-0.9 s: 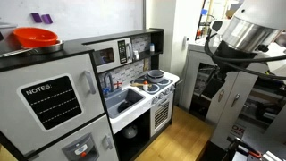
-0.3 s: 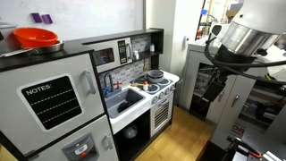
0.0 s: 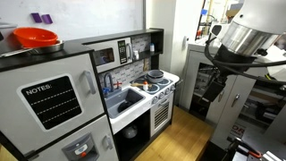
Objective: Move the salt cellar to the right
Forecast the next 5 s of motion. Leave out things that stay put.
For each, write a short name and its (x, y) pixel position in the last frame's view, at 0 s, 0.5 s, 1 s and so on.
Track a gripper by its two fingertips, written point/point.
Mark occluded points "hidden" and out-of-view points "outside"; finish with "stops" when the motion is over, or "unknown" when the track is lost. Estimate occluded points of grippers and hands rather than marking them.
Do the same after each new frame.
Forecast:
gripper: (208, 88)/(202, 103) (208, 87)/(202, 102) (201, 80)/(195, 91) (185, 74)/(178, 82) (177, 71)/(171, 80) (177, 72)/(171, 80) (172, 72)/(166, 78) (159, 75)/(154, 81) (157, 79)/(151, 85) (150, 80)/(145, 85) (148, 81)/(143, 86)

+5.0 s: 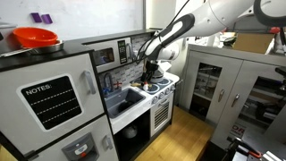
white salt cellar with orange cap: (146, 86) (146, 86) (146, 86) (145, 86) (146, 84) (152, 81) (162, 80) (165, 80) (163, 79) (160, 79) (158, 81)
gripper: (148, 81)/(143, 86) (149, 84)/(144, 89) (149, 84)/(144, 89) (147, 86)/(144, 89) (146, 86)/(144, 88) (152, 82)/(149, 83) (164, 80)/(161, 82) (167, 81)/(164, 83) (165, 79)/(162, 81) (161, 81)/(159, 83) (161, 80)/(156, 84)

